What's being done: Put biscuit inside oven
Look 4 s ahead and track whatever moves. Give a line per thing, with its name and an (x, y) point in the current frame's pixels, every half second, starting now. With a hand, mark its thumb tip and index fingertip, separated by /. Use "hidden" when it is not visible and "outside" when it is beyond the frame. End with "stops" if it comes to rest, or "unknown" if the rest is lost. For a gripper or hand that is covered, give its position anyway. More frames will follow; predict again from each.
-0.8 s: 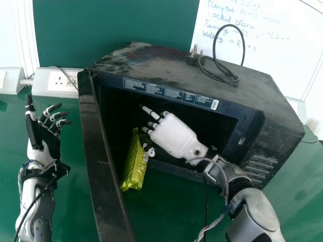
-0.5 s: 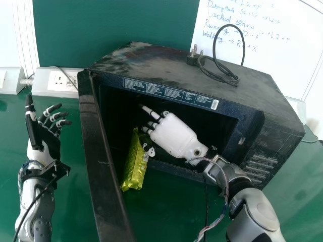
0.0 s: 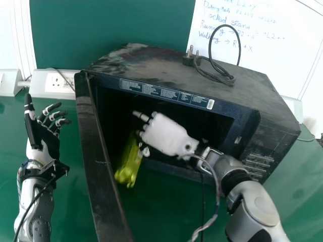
yellow-green biscuit packet: (130, 160) (138, 144) (139, 155) (139, 165) (132, 170) stops
left robot hand: (28, 94)/(61, 104) (28, 94)/(61, 104) (28, 95)/(61, 105) (29, 96)/(61, 106) (26, 97)/(58, 107) (26, 98)/(57, 108) (26, 99)/(57, 108) (26, 101)/(57, 111) (27, 106)/(56, 118)
right robot hand: (136, 141)/(135, 133) (142, 136)/(141, 127) (153, 139)/(152, 129) (164, 141)/(164, 132) (169, 145)/(176, 137) (178, 144)/(181, 141) (187, 146)/(188, 145) (198, 149)/(191, 143) (250, 92)/(235, 91)

